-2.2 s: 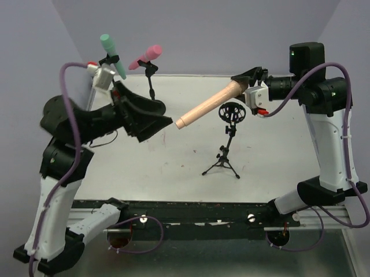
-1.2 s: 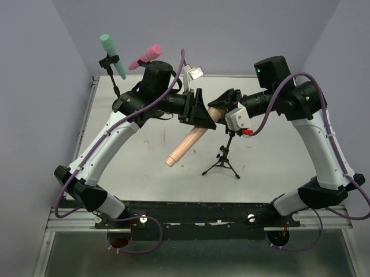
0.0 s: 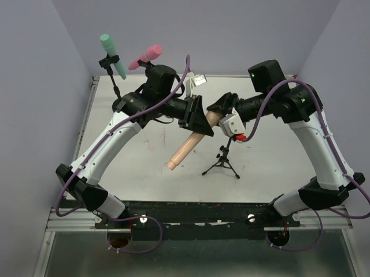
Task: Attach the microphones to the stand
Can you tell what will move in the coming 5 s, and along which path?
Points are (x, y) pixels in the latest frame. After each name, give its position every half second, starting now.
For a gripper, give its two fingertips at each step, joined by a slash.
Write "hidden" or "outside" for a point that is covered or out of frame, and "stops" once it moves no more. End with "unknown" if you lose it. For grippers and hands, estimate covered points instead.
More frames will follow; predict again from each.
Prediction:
peach microphone: (195, 138) (191, 135) (207, 88) (235, 69) (236, 76) (233, 89) (232, 104) (231, 118) stops
robot's left gripper: (211, 133)/(214, 134) (206, 133)/(208, 135) (214, 67)/(219, 70) (243, 52)/(250, 55) (240, 64)/(247, 67) (238, 77)/(245, 81) (240, 92)/(245, 97) (227, 83)/(242, 97) (168, 111)/(186, 126) (145, 132)/(164, 144) (142, 131)/(162, 143)
robot's right gripper: (214, 124)/(206, 109) (227, 107)/(229, 76) (266, 90)/(287, 89) (261, 104)/(278, 105) (261, 103)/(278, 104) (261, 103)/(279, 103) (261, 103)/(279, 103) (258, 106)/(275, 104) (257, 127)/(272, 114) (245, 160)/(249, 142) (235, 156)/(235, 138)

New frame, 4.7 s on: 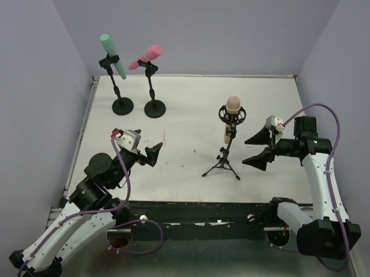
peach microphone: (231, 118) (231, 118) (230, 116) (244, 100) (272, 71) (281, 66) (283, 70) stops
black tripod stand with ring mount: (228, 143) (228, 143) (227, 143) (237, 129) (258, 98) (264, 90) stops
robot's left gripper: (142, 130)/(162, 142) (141, 131)/(161, 142) (140, 130)/(161, 142) (139, 130)/(160, 142) (138, 131)/(158, 142) (137, 130)/(158, 142) (137, 131)/(158, 142) (136, 131)/(157, 142) (134, 131)/(155, 143) (128, 126)/(149, 131) (125, 130)/(146, 134)
robot's right gripper: (242, 160)/(245, 142) (230, 155)/(230, 137) (226, 148)/(226, 141) (229, 129)/(229, 128) (259, 88)/(259, 87) (262, 81)/(263, 80) (261, 82)/(265, 80) (260, 87)/(266, 83) (263, 96)/(271, 91) (270, 110)/(284, 103) (273, 110)/(290, 112)

